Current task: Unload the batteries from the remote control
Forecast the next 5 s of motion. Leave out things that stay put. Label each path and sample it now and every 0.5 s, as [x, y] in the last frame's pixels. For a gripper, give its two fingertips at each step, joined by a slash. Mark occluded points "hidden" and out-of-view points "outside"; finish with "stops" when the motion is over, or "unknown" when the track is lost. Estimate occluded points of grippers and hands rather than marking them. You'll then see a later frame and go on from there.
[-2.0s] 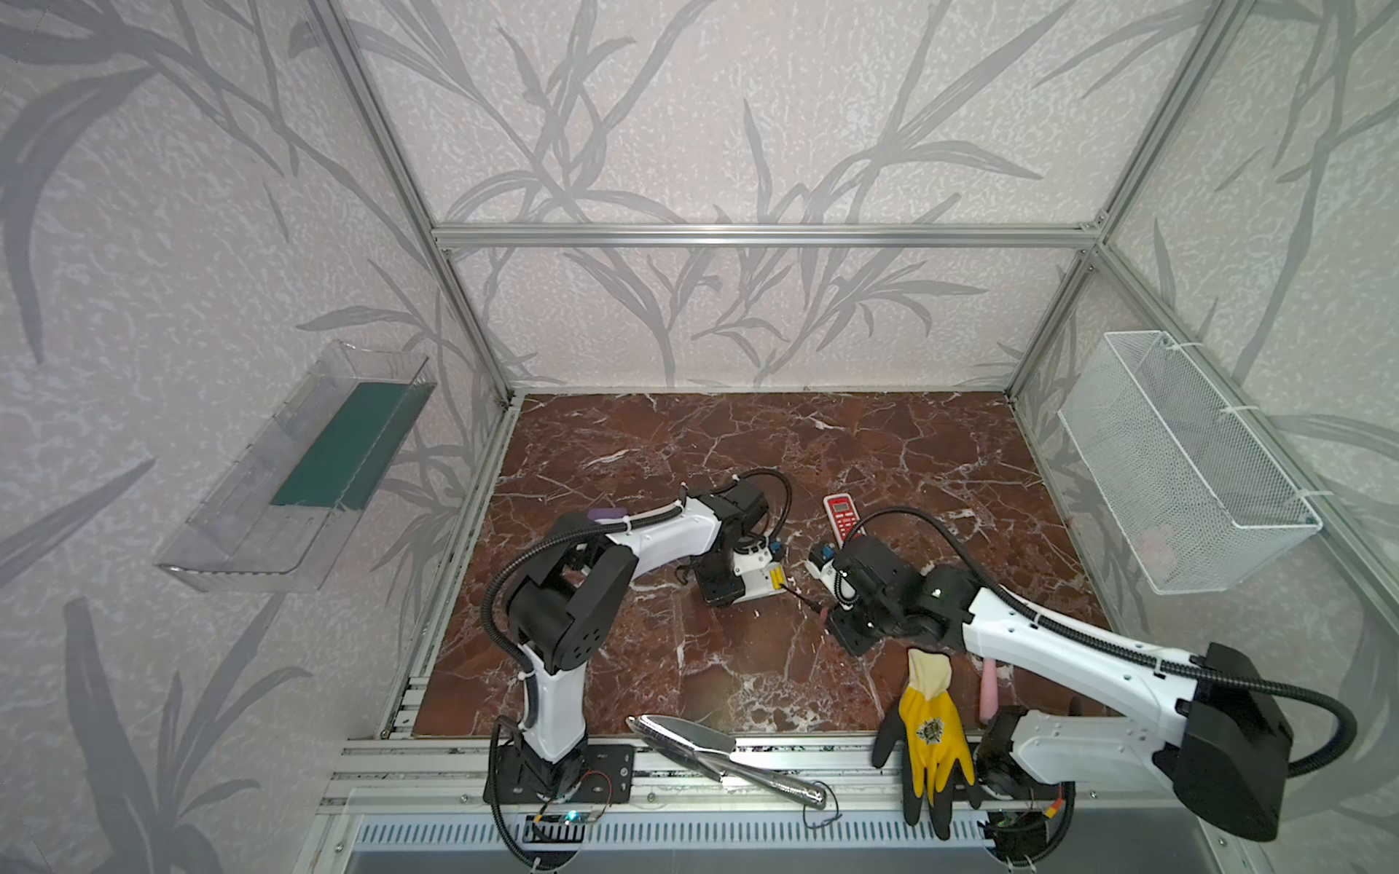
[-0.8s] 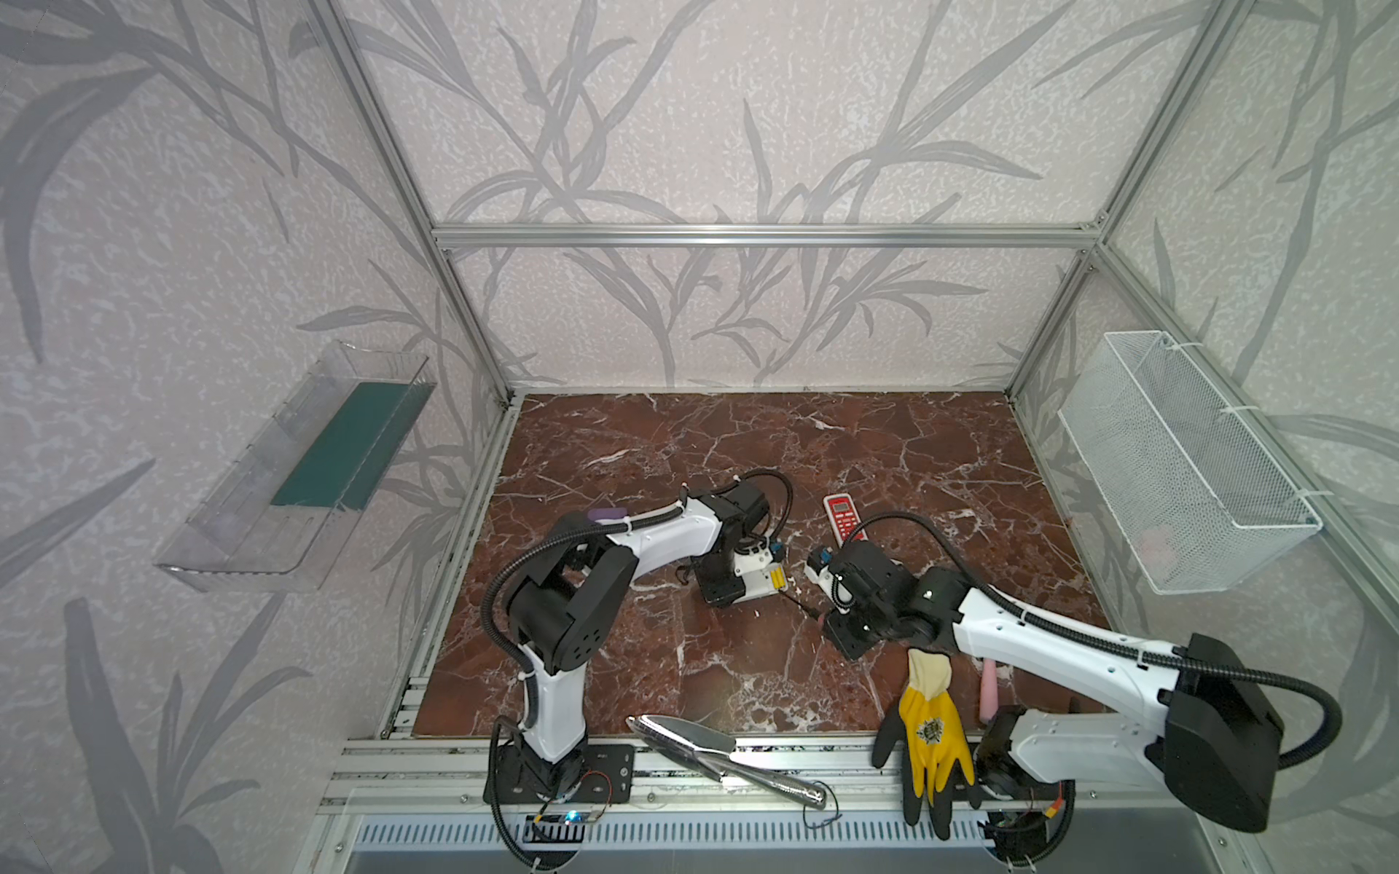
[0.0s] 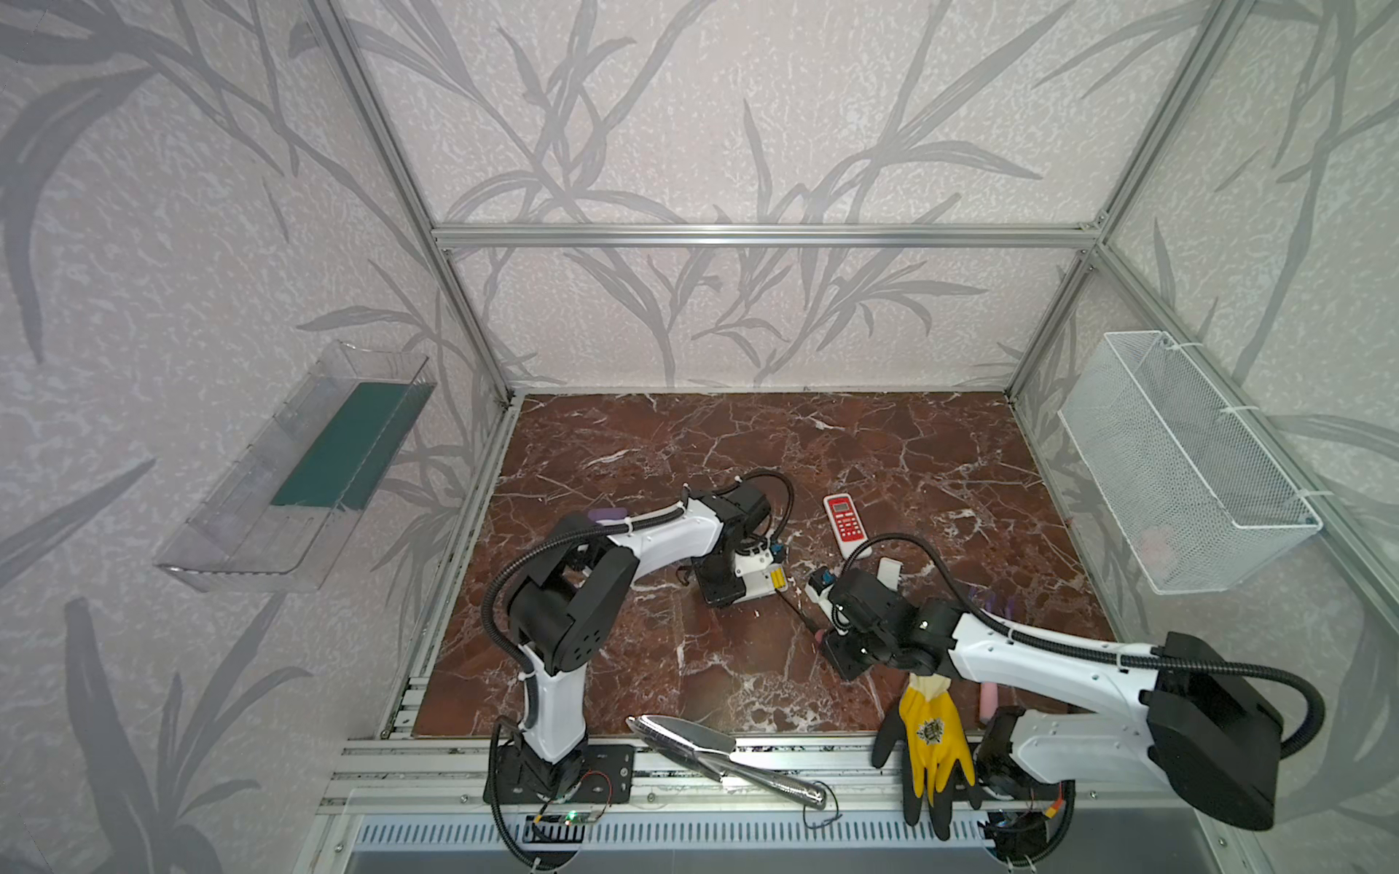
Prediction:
red-handled screwdriver: [811, 623] [809, 627] [807, 625] [807, 623] [818, 607] [821, 604] [815, 608] [804, 607] [802, 603] stops
robot's right gripper: [823, 649]/[833, 642] [820, 651]/[830, 644] [815, 646]/[825, 640] [816, 645]/[826, 638] [818, 624]/[828, 618] [823, 621]/[834, 617] [823, 631]/[834, 626] [810, 629]/[821, 624] [806, 626]/[817, 622] stops

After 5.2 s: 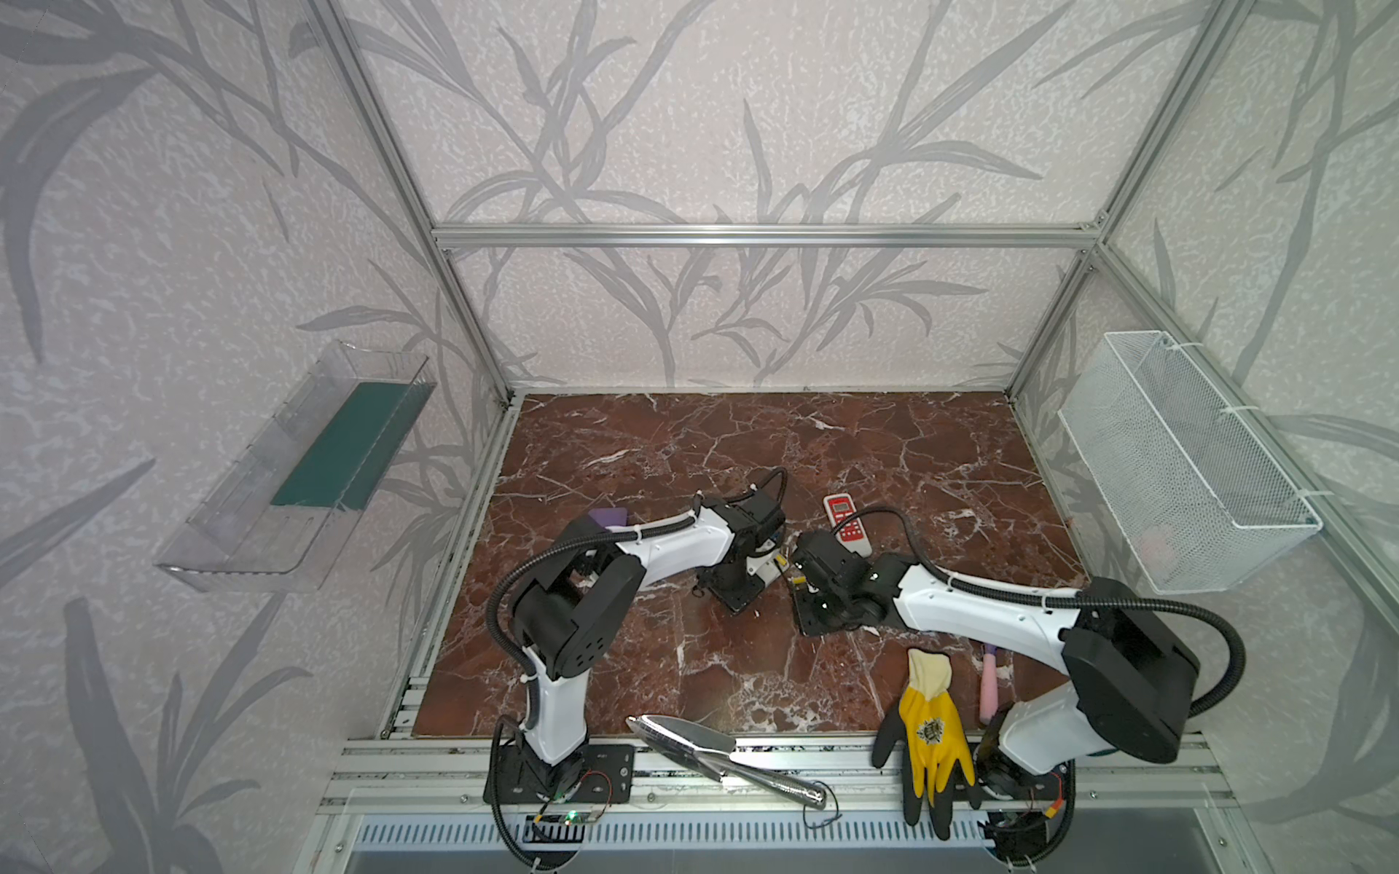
yellow battery: [780, 562] hidden hidden hidden hidden hidden hidden hidden [608, 438] [603, 435] hidden
robot's left gripper: [723, 591]/[742, 610] [723, 591]/[742, 610] [723, 591]/[742, 610] [706, 574]/[744, 608] [677, 450]/[725, 464] [646, 448]/[689, 447] [649, 448]/[691, 444] [627, 420]/[670, 413] [593, 433]/[632, 417] stops

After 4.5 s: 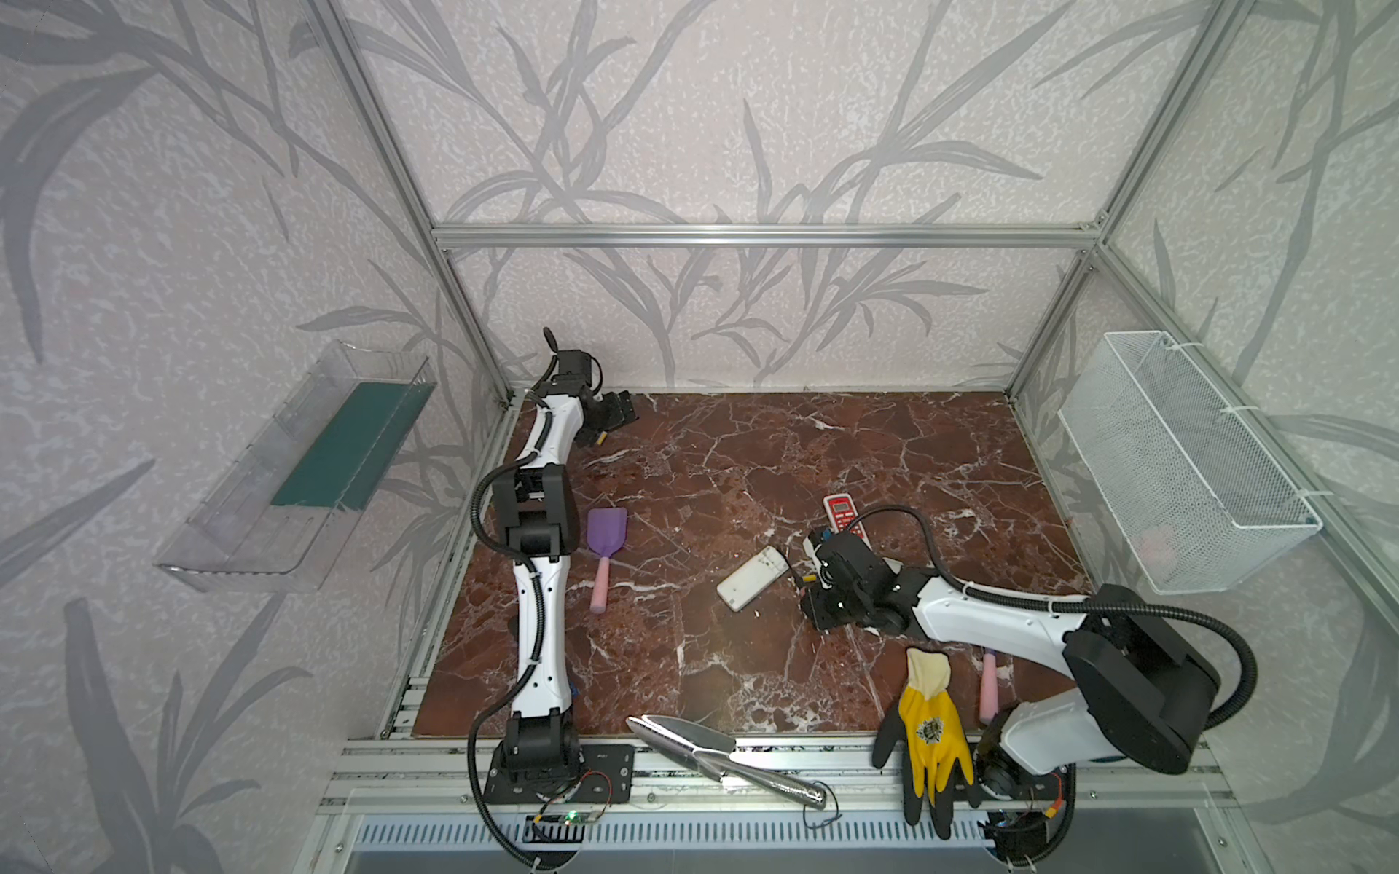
robot's left gripper: [597, 432]/[635, 413] [595, 437]/[629, 422] [594, 440]/[630, 430] [598, 426]/[643, 415] [659, 446]/[707, 444] [660, 476]/[709, 469] [660, 493]/[709, 483] [664, 496]/[711, 486] [668, 489]/[714, 478] [668, 486]/[716, 490] [693, 464]/[728, 513]
robot's right gripper: [802, 605]/[813, 602] [802, 605]/[813, 602] [801, 604]/[812, 601] [815, 599]/[826, 597] [842, 614]/[853, 612] [829, 611]/[858, 608] [841, 551]/[877, 547] [833, 528]/[871, 522] [831, 531]/[863, 525] [831, 534]/[857, 528] [812, 531]/[834, 524]

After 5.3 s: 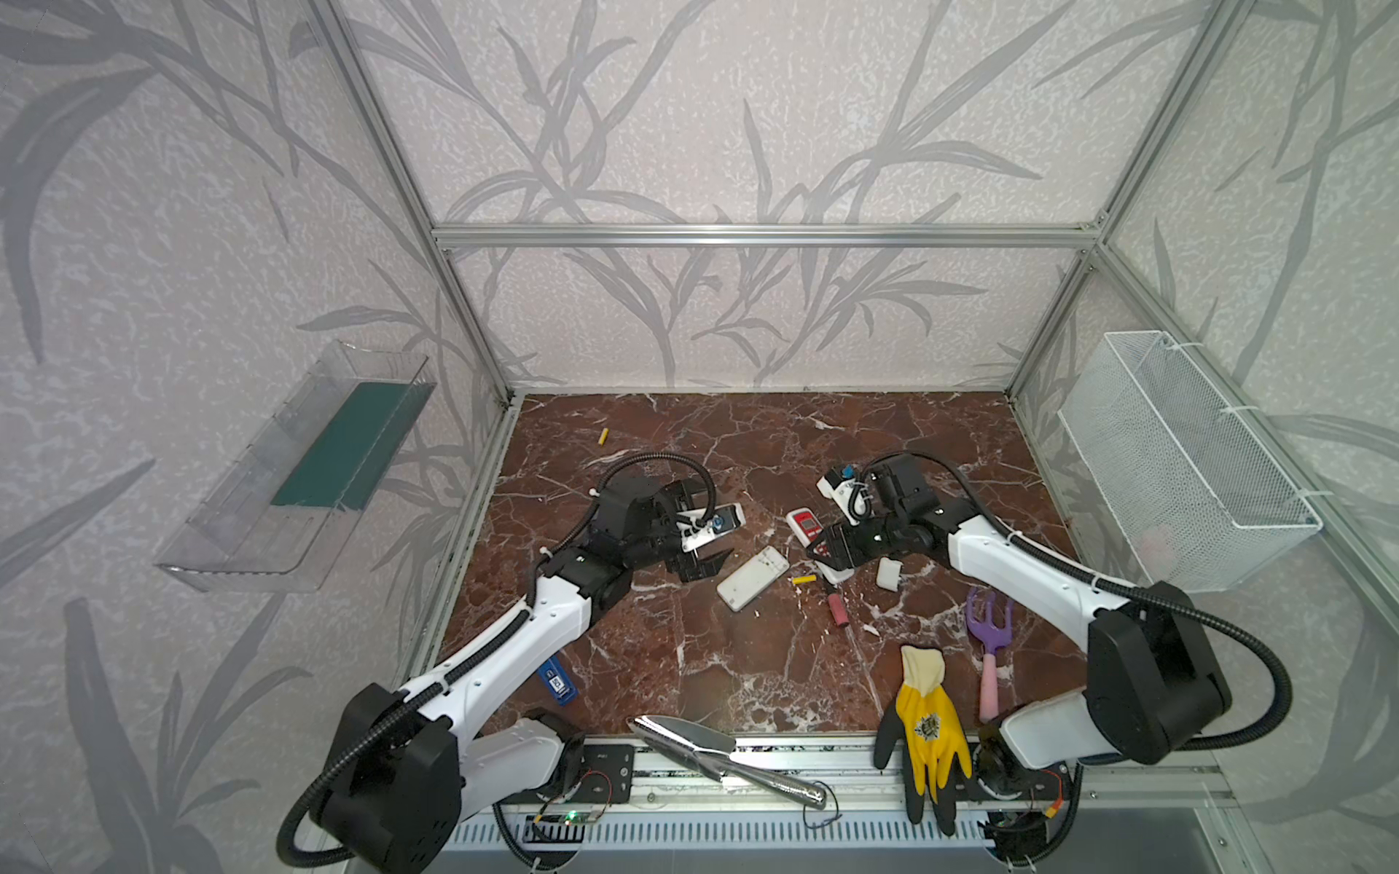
red and white remote control: [820, 544] [815, 555] [814, 560] [813, 567] [812, 572] [804, 569] [788, 562] [779, 556] [778, 561] [788, 541] [799, 525]
white battery cover: hidden hidden hidden hidden hidden hidden hidden hidden [800, 555] [810, 535] [821, 519]
robot's left gripper: [713, 488]/[730, 548] [772, 519]/[765, 570] [782, 516]/[775, 552] [787, 532]/[781, 549] [782, 547]/[779, 555] [771, 551]/[768, 560] [748, 547]/[746, 556] [752, 554]/[751, 563] [755, 525]/[752, 573] [742, 495]/[754, 554] [745, 486]/[772, 542]
robot's right gripper: [807, 552]/[827, 544] [802, 565]/[820, 555] [798, 572]/[814, 561] [794, 577]/[809, 565] [794, 577]/[810, 567] [806, 560]/[825, 530] [813, 570]/[827, 533] [794, 572]/[799, 551] [794, 562]/[795, 557] [799, 541]/[804, 535] [811, 522]/[816, 519]

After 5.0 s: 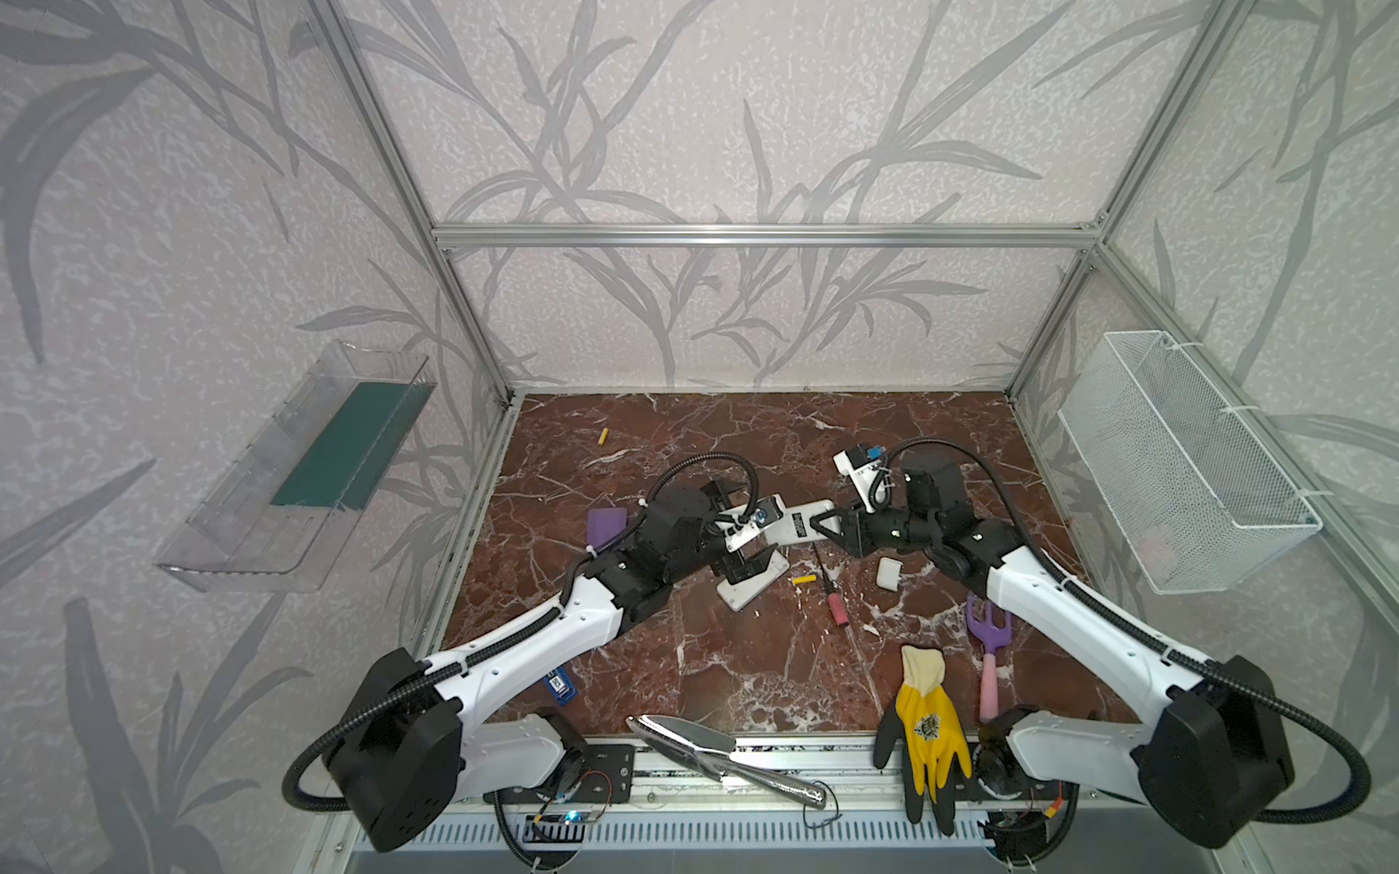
red and white remote control: [800, 524] [797, 524] [792, 528] [784, 538] [776, 548] [774, 548] [774, 548] [774, 551] [776, 555] stops
white battery cover: [822, 518] [821, 518] [816, 522] [808, 533] [800, 544] [798, 546] [798, 546] [798, 549] stops
robot's left gripper: [746, 486]/[773, 543] [774, 502]/[793, 558] [780, 509]/[791, 545] [777, 510]/[786, 541] [753, 536]/[758, 569] [749, 539]/[754, 572] [749, 539]/[755, 572] [747, 541]/[753, 574] stops
robot's right gripper: [811, 522]/[816, 519] [809, 523]/[813, 521] [810, 522]/[815, 519] [812, 522]/[816, 520] [817, 517]/[830, 511] [807, 536]/[820, 531] [788, 542]/[797, 538] [790, 543]/[797, 541] [790, 545]/[801, 540] stops

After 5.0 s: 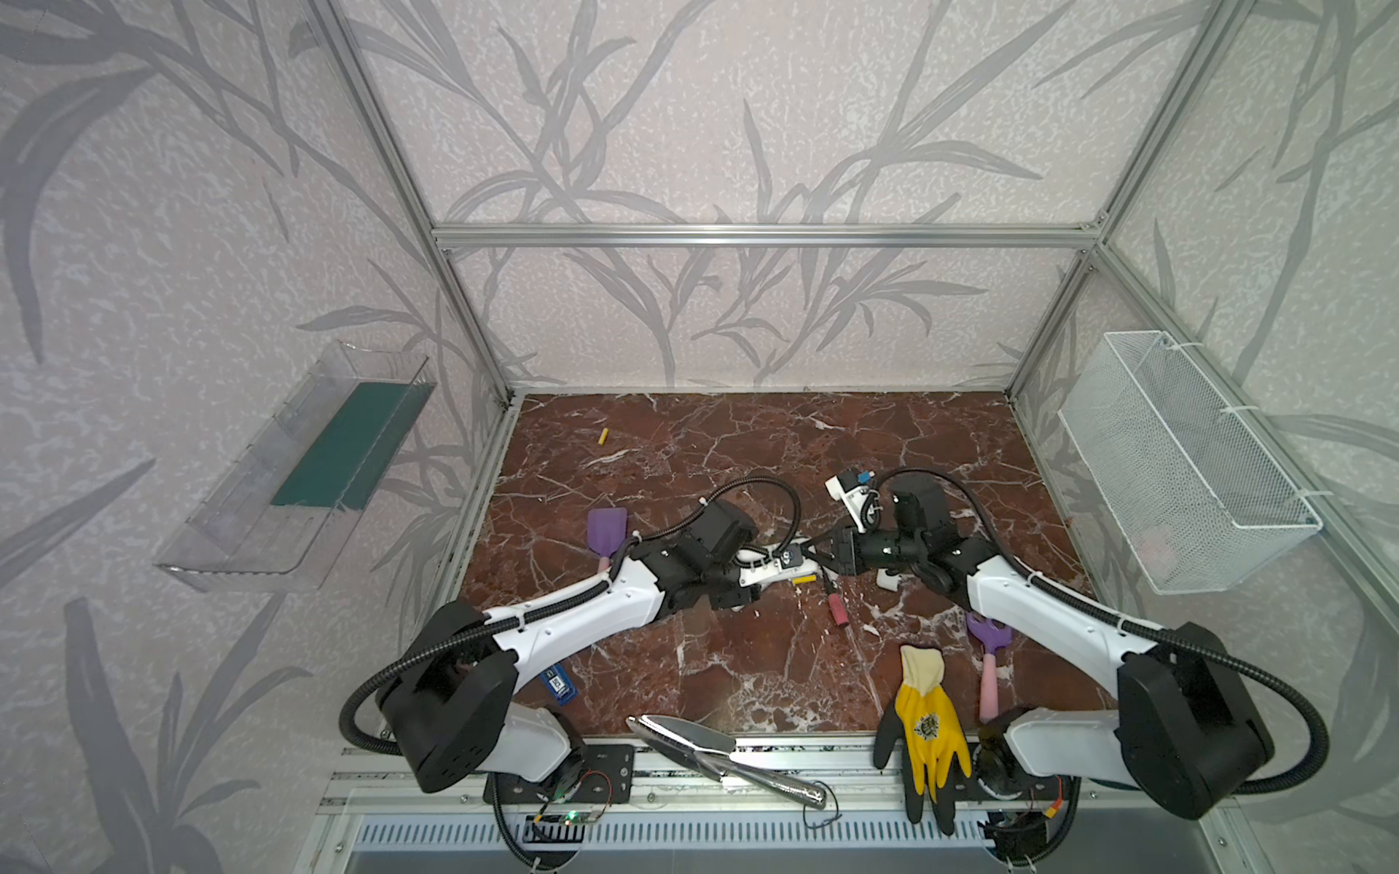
white battery cover: [804, 557] [806, 553] [799, 541] [801, 538] [802, 534] [802, 540] [802, 540] [803, 540] [804, 540] [816, 535] [830, 529]
robot's right gripper: [801, 548]/[806, 547] [806, 543]/[812, 541] [806, 544]/[814, 542] [801, 541]/[808, 540] [807, 532]/[812, 531] [811, 527]/[816, 526] [805, 527]/[816, 525] [799, 531]/[807, 531] [799, 529]/[801, 529] [799, 530]/[800, 529] [820, 516]/[822, 515]

